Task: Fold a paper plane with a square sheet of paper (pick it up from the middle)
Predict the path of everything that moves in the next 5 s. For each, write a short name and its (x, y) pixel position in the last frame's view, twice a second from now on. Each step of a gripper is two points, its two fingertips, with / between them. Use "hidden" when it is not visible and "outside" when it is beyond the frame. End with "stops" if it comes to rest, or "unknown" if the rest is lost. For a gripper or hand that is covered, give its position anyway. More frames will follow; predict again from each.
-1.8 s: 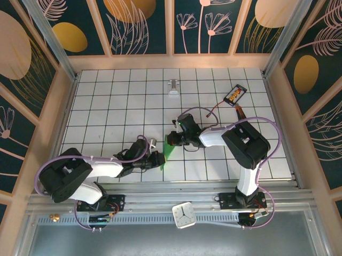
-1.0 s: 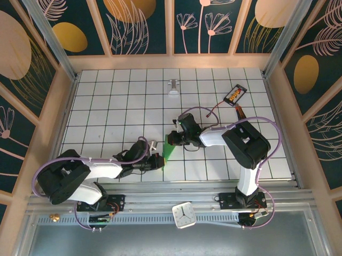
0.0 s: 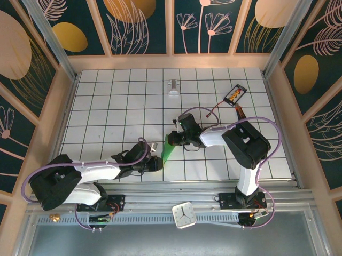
robot's left gripper: (161, 164)/(163, 164) (162, 164)/(162, 164) (165, 166)/(165, 166) (163, 165)/(165, 165) (163, 166)/(165, 166) (165, 166)/(166, 166) (168, 169)/(168, 169) (170, 161)/(171, 161) (172, 161)/(172, 161) (168, 162)/(169, 162) (168, 164)/(168, 164)

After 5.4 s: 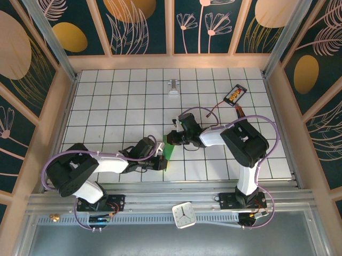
robot's left gripper: (167, 165)/(167, 165) (167, 165)/(167, 165) (167, 165)/(167, 165) (167, 165)/(167, 165) (167, 166)/(167, 166) (167, 166)/(167, 166) (167, 165)/(167, 166) (167, 165)/(168, 165) (167, 164)/(170, 165) (173, 152)/(174, 152) (172, 155)/(172, 155)
robot's right gripper: (167, 140)/(168, 140) (167, 137)/(167, 137) (169, 147)/(169, 147) (169, 155)/(169, 155) (168, 150)/(168, 150) (171, 141)/(171, 141) (177, 129)/(177, 129) (171, 137)/(171, 137) (169, 143)/(169, 143) stops

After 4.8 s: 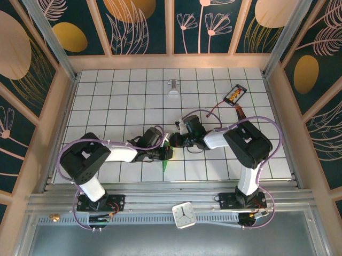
green folded paper: (168, 148) (166, 154) (166, 154) (166, 155) (166, 155) (166, 155) (166, 155) (166, 155) (166, 155) (166, 156) (168, 157)
robot's left gripper: (172, 154)/(172, 154) (170, 160)/(170, 161) (169, 163)/(169, 163) (169, 164)/(169, 164) (169, 165)/(169, 165) (167, 171)/(167, 171) (165, 176)/(165, 176) (160, 159)/(162, 159) (151, 155)/(156, 153) stops
robot's right gripper: (169, 143)/(170, 143) (170, 143)/(170, 143) (170, 143)/(170, 143) (169, 143)/(170, 143) (169, 143)/(170, 143) (169, 143)/(170, 143) (169, 143)/(170, 143) (171, 143)/(172, 143) (166, 153)/(177, 153) (164, 154)/(176, 153) (172, 151)/(173, 151)

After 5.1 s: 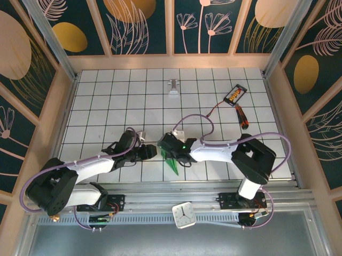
green folded paper: (169, 157) (171, 152) (173, 148) (175, 146) (176, 146) (175, 147) (176, 146) (176, 143) (177, 140) stops
robot's left gripper: (150, 153)/(156, 151) (161, 150)/(166, 147) (165, 150)/(168, 148) (171, 143)/(171, 143) (171, 142)/(171, 142) (170, 143)/(171, 143) (171, 142)/(171, 142) (165, 138)/(165, 138) (163, 139)/(168, 137) (129, 115)/(144, 111) (92, 112)/(111, 107)
robot's right gripper: (174, 150)/(174, 150) (182, 146)/(182, 146) (180, 145)/(180, 145) (181, 144)/(183, 145) (184, 144)/(187, 145) (182, 140)/(187, 143) (181, 141)/(181, 141) (188, 138)/(188, 138) (185, 136)/(189, 137) (206, 112)/(223, 118) (237, 120)/(254, 126)

